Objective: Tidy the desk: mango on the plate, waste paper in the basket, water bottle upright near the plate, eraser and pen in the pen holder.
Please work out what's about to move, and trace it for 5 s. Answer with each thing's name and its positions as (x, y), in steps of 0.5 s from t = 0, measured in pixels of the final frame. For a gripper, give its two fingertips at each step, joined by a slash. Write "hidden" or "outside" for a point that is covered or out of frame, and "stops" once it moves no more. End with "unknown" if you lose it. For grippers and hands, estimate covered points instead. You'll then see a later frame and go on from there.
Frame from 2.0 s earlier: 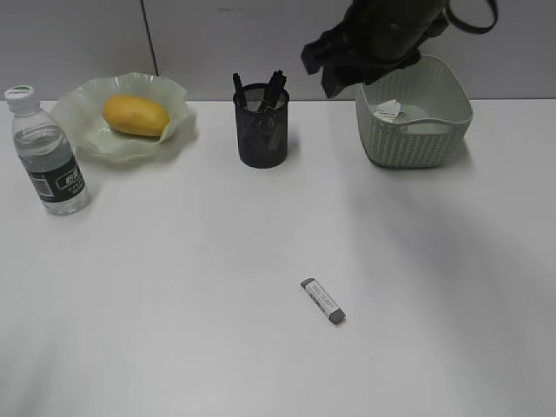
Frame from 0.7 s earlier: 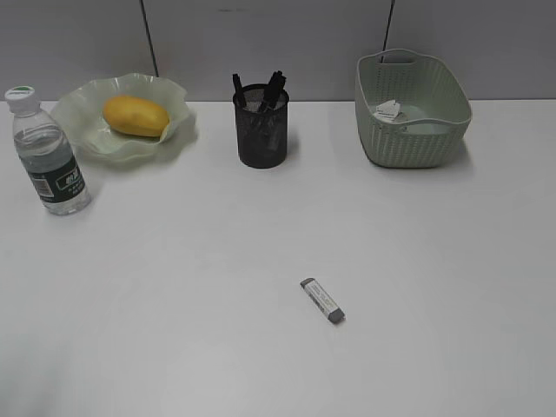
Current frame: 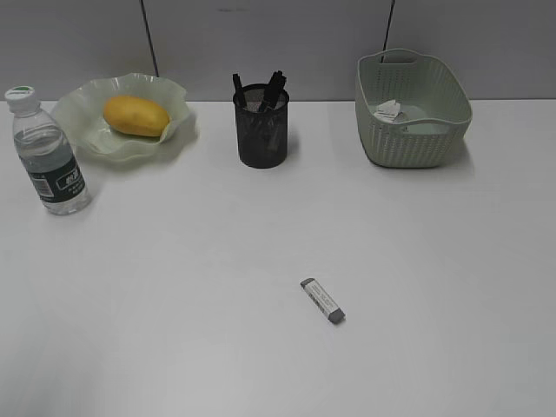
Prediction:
grey and white eraser: (323, 301) (323, 301) (323, 301) (323, 301) (323, 301) (323, 301) (323, 301) (319, 302) (313, 297) (278, 207) (247, 126)
robot's left gripper: outside outside (154, 176)/(184, 177) (270, 230)/(300, 233) (306, 280)/(336, 284) (305, 291)/(346, 293) (297, 301)/(339, 297) (304, 303)/(339, 299) (308, 302)/(322, 301) (278, 219)/(291, 222) (214, 88)/(228, 88)

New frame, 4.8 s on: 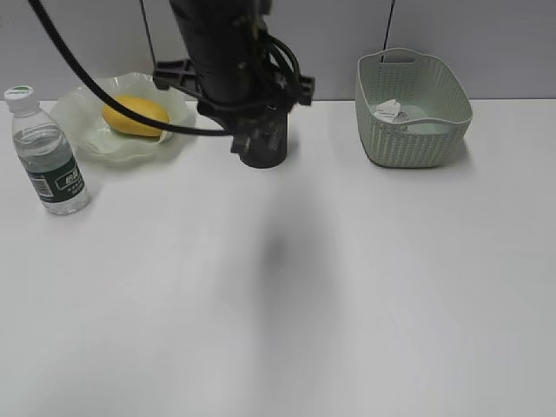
grey and white eraser: (246, 131) (249, 117) (252, 103) (254, 103) (256, 116) (257, 124) stops
robot's left gripper: (241, 132)/(255, 133) (222, 33)/(234, 31) (257, 46)/(268, 44) (263, 83)/(274, 82) (255, 89)/(268, 88) (246, 82)/(268, 80) (196, 32)/(224, 31) (121, 54)/(154, 60) (45, 12)/(82, 16) outside outside

